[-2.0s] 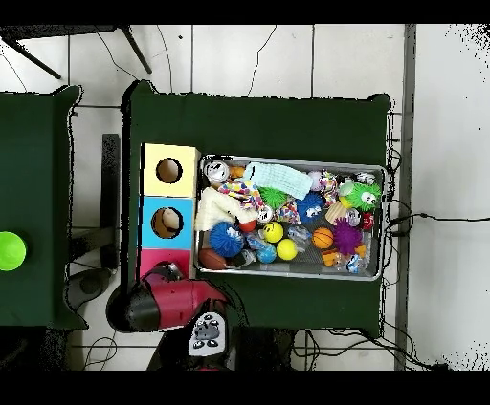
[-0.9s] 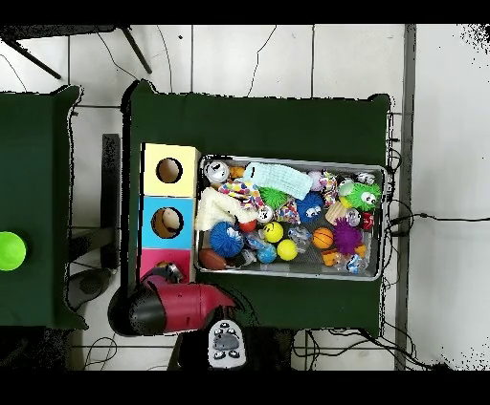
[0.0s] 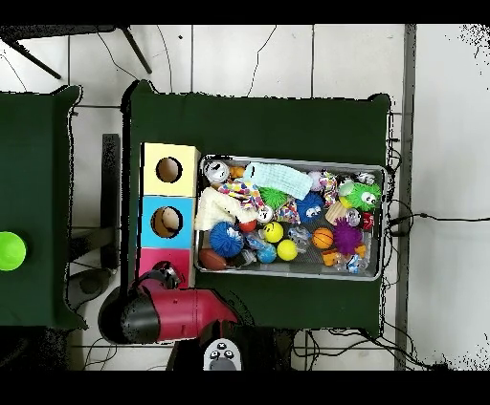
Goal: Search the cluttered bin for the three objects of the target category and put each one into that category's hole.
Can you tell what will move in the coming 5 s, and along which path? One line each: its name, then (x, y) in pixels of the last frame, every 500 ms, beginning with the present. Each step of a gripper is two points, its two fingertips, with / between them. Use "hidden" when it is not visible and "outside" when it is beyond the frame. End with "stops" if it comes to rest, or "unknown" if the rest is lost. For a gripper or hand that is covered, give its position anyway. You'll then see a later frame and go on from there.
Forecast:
gripper: (161, 274)/(172, 266) (168, 271)/(168, 271) (173, 271)/(173, 271) (196, 261)/(196, 261) (247, 255)/(247, 255) (277, 247)/(277, 247) (290, 236)/(290, 236) (305, 220)/(305, 220) (320, 201)/(320, 201) (336, 182)/(336, 182) (351, 165)/(357, 160)

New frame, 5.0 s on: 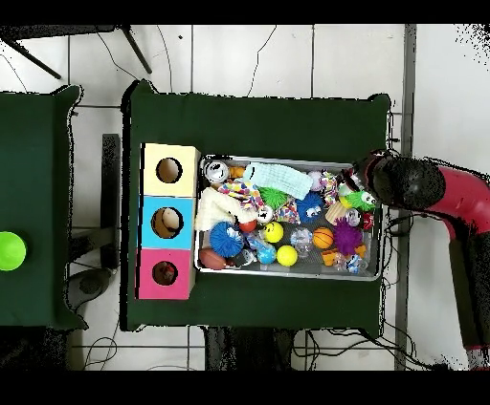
polka-dot cloth: (329, 186) (329, 186) (329, 186) (329, 186) (329, 186) (329, 186) (329, 187) (327, 187) (327, 187) (322, 186) (318, 186)
yellow plastic cup: hidden hidden hidden hidden hidden hidden hidden (13, 212) (27, 202) (24, 190) (24, 190)
gripper: (351, 166)/(354, 163) (350, 164)/(362, 154) (348, 166)/(360, 156) (349, 174)/(360, 164) (345, 185)/(356, 175) (335, 192)/(346, 183) (329, 198)/(340, 189) (329, 197)/(340, 188) (326, 196)/(336, 187) (316, 193)/(327, 184) (316, 187)/(316, 187)

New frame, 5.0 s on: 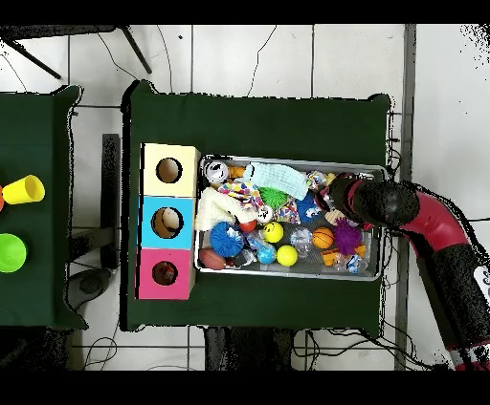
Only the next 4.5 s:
polka-dot cloth: (318, 186) (318, 186) (309, 201) (294, 212) (283, 209) (274, 213) stops
gripper: (316, 187)/(316, 187) (316, 185)/(316, 185) (309, 204)/(309, 204) (297, 214)/(297, 214) (284, 211)/(284, 211) (279, 217)/(288, 204) (287, 217)/(296, 204) (300, 185)/(310, 173) (320, 159)/(331, 147) (344, 175)/(354, 163)

